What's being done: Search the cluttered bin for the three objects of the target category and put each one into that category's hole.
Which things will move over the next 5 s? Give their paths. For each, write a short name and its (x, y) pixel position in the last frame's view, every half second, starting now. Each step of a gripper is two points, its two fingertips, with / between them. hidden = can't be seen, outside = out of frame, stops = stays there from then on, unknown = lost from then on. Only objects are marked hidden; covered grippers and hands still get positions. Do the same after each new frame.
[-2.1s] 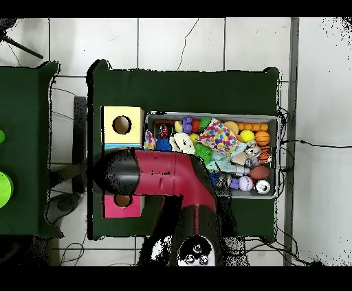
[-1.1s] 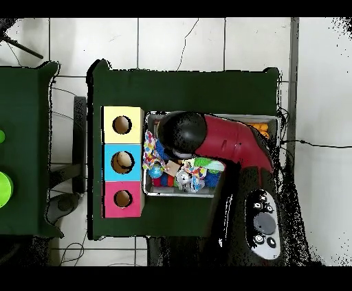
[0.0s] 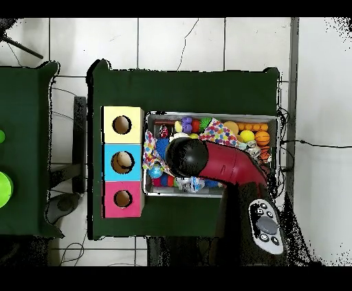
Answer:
gripper: (181, 151)/(192, 153) (184, 155)/(194, 157) (186, 162)/(197, 164) (184, 172)/(195, 173) (180, 178)/(191, 180) (177, 179)/(188, 180) (184, 183)/(194, 184) (190, 187)/(200, 188) (187, 188)/(198, 188) stops

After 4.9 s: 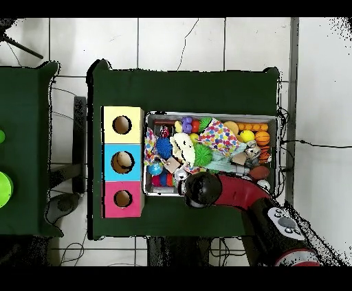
gripper: (186, 188)/(196, 189) (185, 188)/(195, 189) (181, 185)/(191, 185) (181, 176)/(192, 178) (181, 175)/(192, 177) (182, 170)/(192, 173) (177, 168)/(187, 171) (169, 176)/(179, 179) (168, 182)/(178, 185) (172, 184)/(182, 187) (179, 185)/(188, 188)

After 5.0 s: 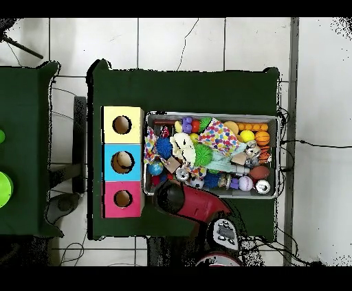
gripper: (178, 185)/(187, 188) (181, 183)/(190, 186) (184, 180)/(194, 184) (186, 179)/(196, 183) (187, 180)/(197, 184) (187, 181)/(197, 185) (186, 180)/(196, 184) (186, 180)/(195, 184) (189, 181)/(192, 182) (189, 180)/(192, 182) (188, 183)/(191, 184)

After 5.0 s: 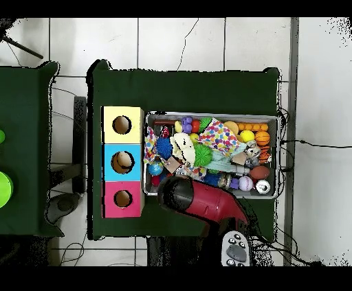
crumpled clear plastic with blue print: hidden hidden hidden hidden hidden hidden (131, 161) (131, 157) (125, 156) (119, 157) (127, 156)
gripper: (189, 182)/(192, 183) (191, 179)/(194, 180) (195, 167)/(196, 168) (184, 160)/(186, 160) (155, 158)/(156, 158) (132, 165)/(133, 165) (128, 166)/(129, 167) (130, 159)/(131, 160) (126, 156)/(127, 156) (111, 158)/(111, 158) (115, 156)/(115, 157)

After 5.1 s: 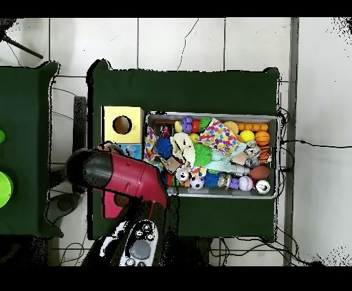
crumpled clear plastic with blue print: (129, 156) (136, 153) (138, 153) (131, 155) (125, 157) (126, 159) (128, 161) stops
gripper: (122, 153)/(123, 153) (136, 145)/(136, 145) (137, 144)/(137, 144) (121, 152)/(121, 152) (110, 157)/(110, 157) (116, 157)/(116, 157) (122, 158)/(122, 158) (108, 176)/(108, 176) (105, 180)/(105, 180) (111, 185)/(111, 185) (130, 179)/(130, 179)

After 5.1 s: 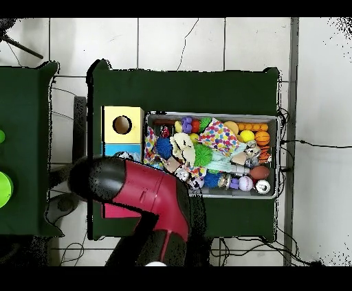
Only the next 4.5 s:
gripper: (133, 178)/(133, 178) (145, 168)/(145, 168) (144, 160)/(144, 160) (139, 157)/(139, 157) (137, 150)/(137, 150) (136, 148)/(136, 148) (136, 148)/(136, 148) (134, 158)/(134, 158) (140, 197)/(140, 197) (152, 183)/(152, 183)

